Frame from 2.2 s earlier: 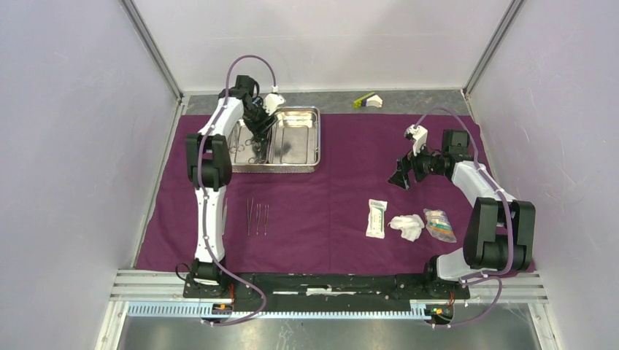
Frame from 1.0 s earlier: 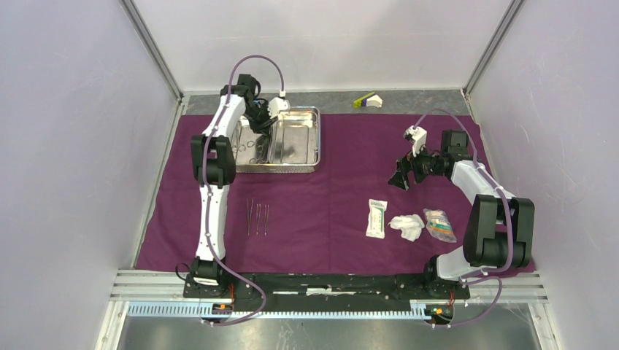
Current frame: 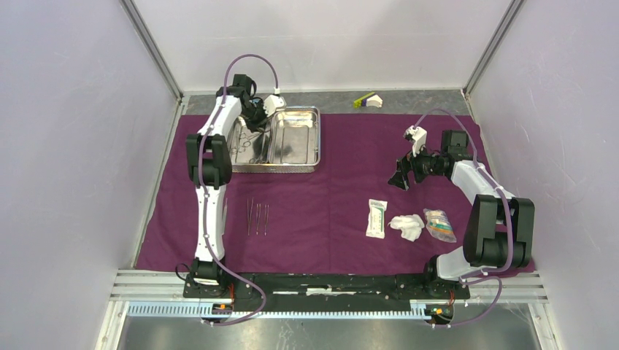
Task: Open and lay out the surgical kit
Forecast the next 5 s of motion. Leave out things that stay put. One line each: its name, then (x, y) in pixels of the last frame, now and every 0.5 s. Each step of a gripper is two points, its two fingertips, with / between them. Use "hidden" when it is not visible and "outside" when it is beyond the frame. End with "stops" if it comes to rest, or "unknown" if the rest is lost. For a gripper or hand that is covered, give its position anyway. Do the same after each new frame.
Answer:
robot's left gripper: (265, 131)/(265, 131) (261, 131)/(261, 131) (258, 130)/(258, 130) (252, 125)/(258, 130) (249, 131)/(256, 138) (247, 136)/(250, 139) (248, 137)/(249, 138) (250, 139)/(250, 139) (249, 138)/(251, 140) (244, 144)/(250, 150) (244, 146)/(247, 150)

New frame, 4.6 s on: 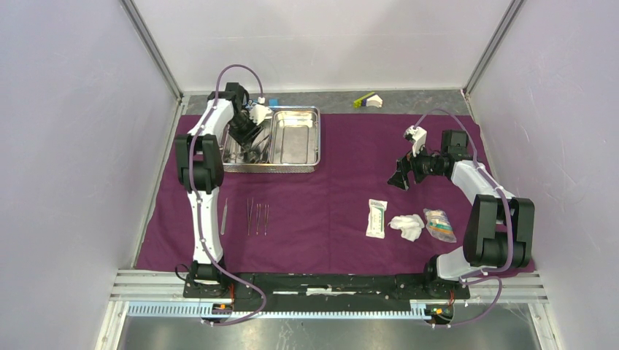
robot's left gripper: (244, 145)/(249, 151) (245, 146)/(247, 149) (246, 141)/(246, 141) (252, 122)/(256, 127) (262, 128)/(266, 136) (265, 130)/(267, 136) (267, 132)/(267, 133) (267, 132)/(267, 132) (261, 127)/(261, 127) (260, 127)/(260, 127) (260, 115)/(260, 115)
robot's right gripper: (388, 181)/(402, 167) (388, 181)/(402, 167) (388, 181)/(401, 168) (387, 181)/(401, 168) (388, 181)/(401, 168) (388, 181)/(401, 168) (388, 181)/(401, 168) (388, 181)/(401, 168) (388, 180)/(401, 167) (383, 177)/(396, 163) (347, 160)/(358, 142)

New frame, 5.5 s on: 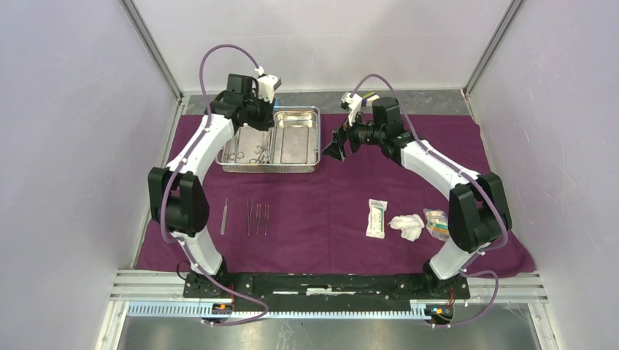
steel ring-handled forceps: (263, 145) (282, 151) (298, 160) (287, 185) stops
robot's left gripper: (273, 124)/(273, 124) (289, 133)/(289, 133) (296, 140)/(296, 140) (297, 143)/(297, 143) (275, 136)/(277, 137) (244, 136)/(260, 137) (240, 136)/(256, 137) stops
robot's right gripper: (323, 151)/(335, 135) (301, 151)/(314, 140) (292, 158)/(303, 150) (294, 161)/(299, 156) (300, 165)/(306, 155) (285, 186)/(287, 169) (286, 191)/(288, 175) (284, 192)/(286, 176) (282, 190)/(283, 176) stops

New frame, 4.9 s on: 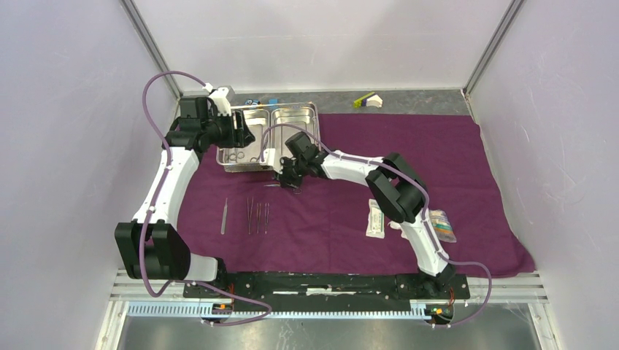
robot's left gripper: (238, 137)/(254, 138) (238, 137)/(254, 138) (238, 137)/(253, 138) (238, 137)/(253, 138) (231, 137)/(248, 138) (225, 132)/(242, 132) (226, 132)/(242, 133) (226, 142)/(243, 145) stops
robot's right gripper: (283, 185)/(283, 180) (284, 186)/(284, 182) (288, 193)/(289, 184) (291, 200)/(292, 185) (287, 215)/(287, 196) (289, 240)/(285, 220) (291, 251)/(286, 231) (290, 198)/(292, 178) (297, 196)/(299, 182) stops

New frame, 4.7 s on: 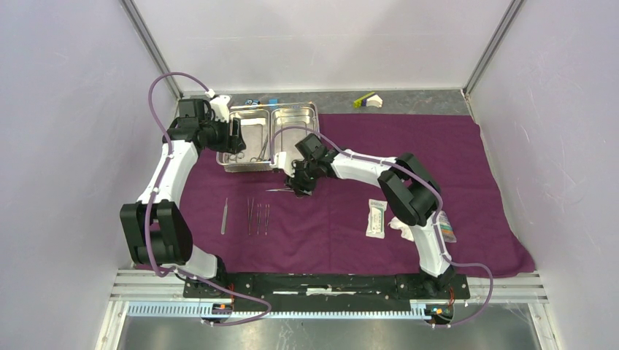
robot's left gripper: (229, 143)/(245, 146) (230, 143)/(246, 146) (230, 143)/(246, 146) (241, 151)/(253, 158) (254, 159)/(261, 168) (258, 139)/(269, 138) (254, 137)/(267, 134) (232, 138)/(248, 133) (232, 138)/(248, 133) (233, 138)/(249, 134) (238, 143)/(253, 143)
robot's right gripper: (296, 194)/(297, 185) (297, 191)/(298, 186) (298, 191)/(299, 187) (300, 193)/(301, 188) (301, 189)/(301, 184) (309, 164)/(309, 164) (306, 166)/(307, 162) (296, 183)/(297, 176) (296, 184)/(298, 179) stops

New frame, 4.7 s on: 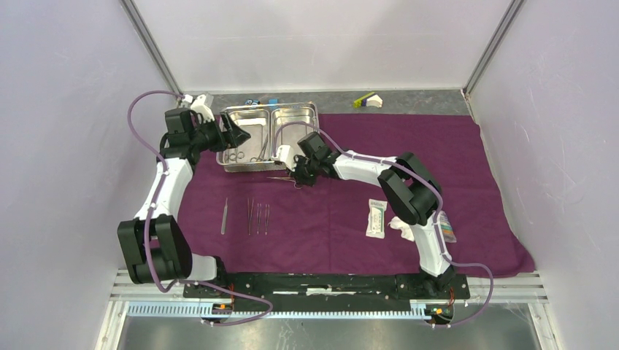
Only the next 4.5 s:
steel ring-handled forceps: (288, 179) (290, 180) (291, 182) (292, 182) (293, 182) (293, 182) (293, 183) (294, 185) (298, 190) (303, 196)
robot's left gripper: (232, 138)/(249, 135) (244, 147)/(258, 153) (270, 164)/(277, 182) (272, 166)/(277, 186) (274, 164)/(275, 186) (290, 173)/(285, 191) (288, 176)/(285, 183) (286, 175)/(286, 175) (289, 175)/(289, 175) (300, 183)/(300, 183)
robot's right gripper: (298, 181)/(298, 181) (301, 183)/(301, 183) (301, 184)/(301, 184) (303, 185)/(303, 185) (303, 185)/(303, 185) (302, 186)/(302, 186) (301, 186)/(301, 186) (301, 188)/(301, 188) (306, 190)/(309, 178) (312, 194)/(315, 174)

